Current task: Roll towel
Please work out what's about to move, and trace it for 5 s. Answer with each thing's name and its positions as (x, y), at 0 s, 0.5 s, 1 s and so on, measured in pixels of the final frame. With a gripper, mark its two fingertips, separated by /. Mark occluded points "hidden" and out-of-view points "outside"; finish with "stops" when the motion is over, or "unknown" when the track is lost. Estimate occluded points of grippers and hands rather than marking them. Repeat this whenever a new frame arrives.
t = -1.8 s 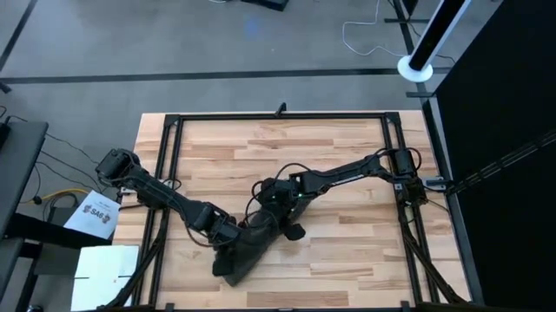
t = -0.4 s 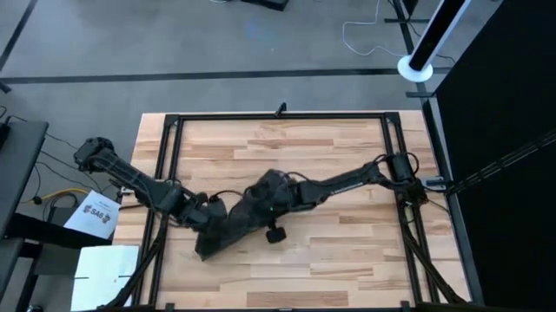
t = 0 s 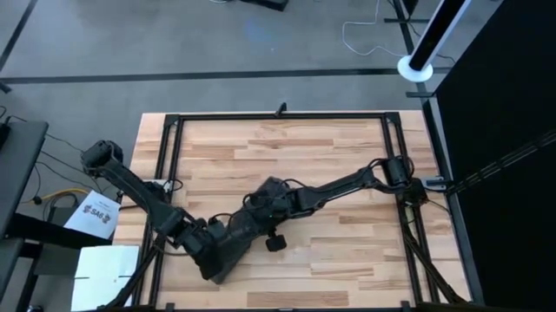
dark gray rolled towel: (246, 230) (241, 198) (246, 194) (246, 194) (246, 194) (247, 194) (248, 194) (249, 196) (251, 210) (253, 224) (253, 230)
robot's left gripper: (215, 257)/(216, 258) (199, 236)/(202, 244) (205, 216)/(209, 224) (209, 216)/(217, 228) (206, 197)/(211, 212) (211, 192)/(217, 210) (214, 203)/(221, 219) (226, 233)/(226, 234) (222, 255)/(222, 256) (213, 256)/(213, 257) (214, 252)/(214, 254)
robot's right gripper: (250, 230)/(250, 228) (241, 195)/(241, 193) (247, 200)/(247, 198) (248, 199)/(248, 198) (247, 198)/(248, 197) (247, 198)/(247, 196) (247, 198)/(248, 196) (252, 213)/(252, 212) (259, 240)/(259, 239) (257, 239)/(257, 239) (255, 233)/(255, 232)

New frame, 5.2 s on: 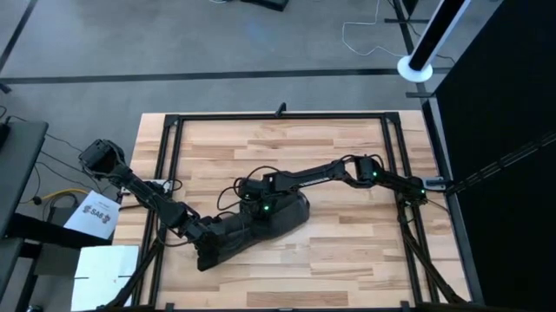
dark gray rolled towel: (253, 230) (251, 229) (248, 228) (247, 228) (242, 229) (240, 225) stops
robot's left gripper: (214, 253)/(214, 254) (213, 254)/(213, 255) (212, 256)/(212, 257) (211, 255)/(212, 258) (200, 257)/(202, 260) (184, 264)/(186, 267) (180, 285)/(181, 287) (213, 252)/(213, 252) (210, 236)/(210, 236) (207, 244)/(207, 244) (206, 253)/(206, 253)
robot's right gripper: (255, 234)/(255, 233) (253, 233)/(253, 229) (251, 228)/(251, 224) (251, 226)/(251, 223) (249, 226)/(249, 222) stops

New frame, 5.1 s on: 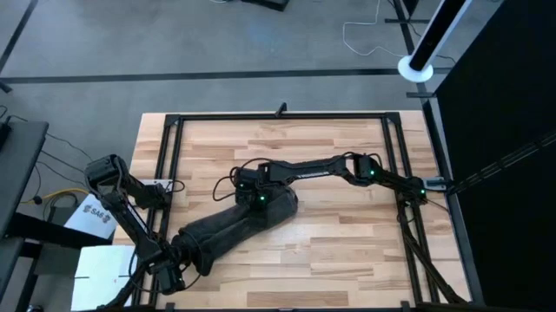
robot's left gripper: (206, 253)/(206, 253) (206, 254)/(206, 254) (207, 254)/(207, 254) (207, 257)/(207, 257) (199, 255)/(199, 255) (194, 249)/(194, 249) (216, 233)/(216, 233) (212, 230)/(212, 230) (197, 239)/(198, 243) (189, 230)/(190, 243) (196, 248)/(197, 259)
robot's right gripper: (249, 222)/(249, 217) (249, 214)/(248, 209) (277, 237)/(274, 233) (269, 210)/(268, 207) (274, 214)/(273, 212) (273, 214)/(273, 211) (271, 214)/(271, 211) stops

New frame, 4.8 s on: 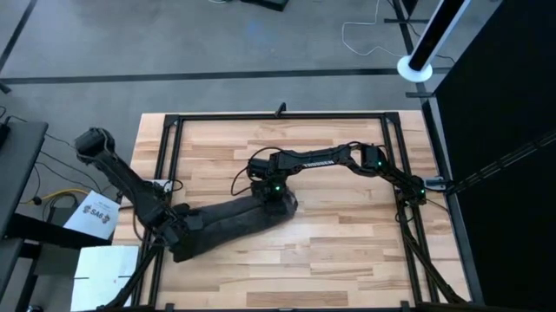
dark gray rolled towel: (234, 224) (235, 231) (236, 225) (240, 227) (247, 237) (253, 249) (251, 249) stops
robot's left gripper: (193, 232)/(194, 245) (200, 270)/(200, 273) (204, 247)/(204, 248) (193, 254)/(193, 255) (196, 255)/(196, 255) (195, 260)/(195, 260) (195, 260)/(195, 260) (194, 260)/(195, 260) (196, 262)/(196, 262) (190, 269)/(192, 269) (197, 270)/(199, 270)
robot's right gripper: (269, 214)/(268, 211) (269, 214)/(268, 211) (270, 215)/(270, 212) (274, 216)/(273, 213) (290, 236)/(288, 234) (302, 250)/(302, 250) (299, 248)/(299, 248) (297, 246)/(297, 246) (295, 241)/(295, 241) stops

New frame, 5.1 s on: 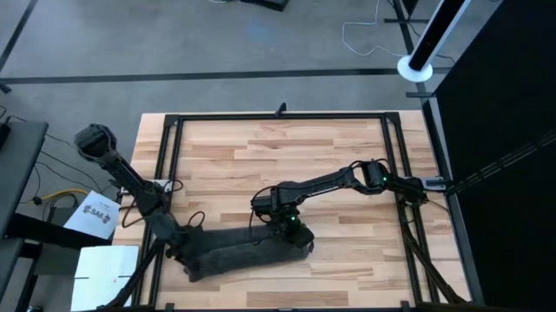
robot's left gripper: (197, 271)/(200, 271) (184, 272)/(189, 273) (167, 268)/(170, 270) (222, 252)/(222, 256) (240, 249)/(238, 258) (233, 259)/(233, 268) (234, 246)/(235, 254) (236, 252)/(236, 253) (238, 256)/(238, 256) (245, 252)/(245, 252) (246, 249)/(246, 249)
robot's right gripper: (292, 242)/(292, 242) (292, 242)/(292, 242) (291, 242)/(291, 242) (291, 242)/(291, 242) (292, 240)/(292, 240) (292, 240)/(292, 240) (288, 239)/(288, 239) (288, 239)/(288, 239) (290, 235)/(284, 230) (287, 218)/(282, 212) (285, 247)/(278, 239)

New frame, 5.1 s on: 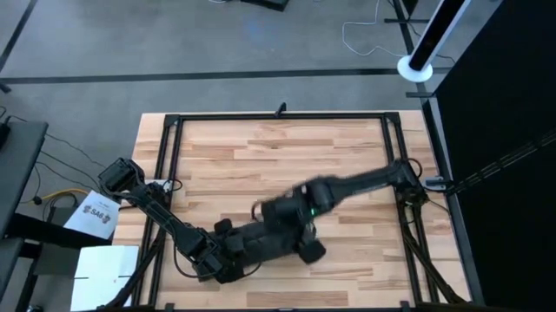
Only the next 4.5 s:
dark gray rolled towel: (255, 244) (254, 244) (254, 244) (254, 244) (248, 247) (253, 244) (263, 231) (275, 234) (278, 237) (280, 240)
robot's left gripper: (246, 248)/(246, 248) (245, 250)/(245, 250) (246, 252)/(246, 252) (246, 253)/(246, 253) (237, 256)/(237, 257) (212, 271)/(212, 271) (238, 277)/(238, 277) (246, 247)/(246, 247) (254, 251)/(256, 261) (256, 249)/(259, 271)
robot's right gripper: (289, 254)/(281, 245) (279, 268)/(268, 252) (265, 261)/(255, 245) (266, 259)/(256, 245) (259, 254)/(257, 251) (262, 248)/(261, 245) (270, 238)/(270, 236) (282, 243)/(282, 242) (286, 249)/(286, 248) (284, 250)/(285, 249)

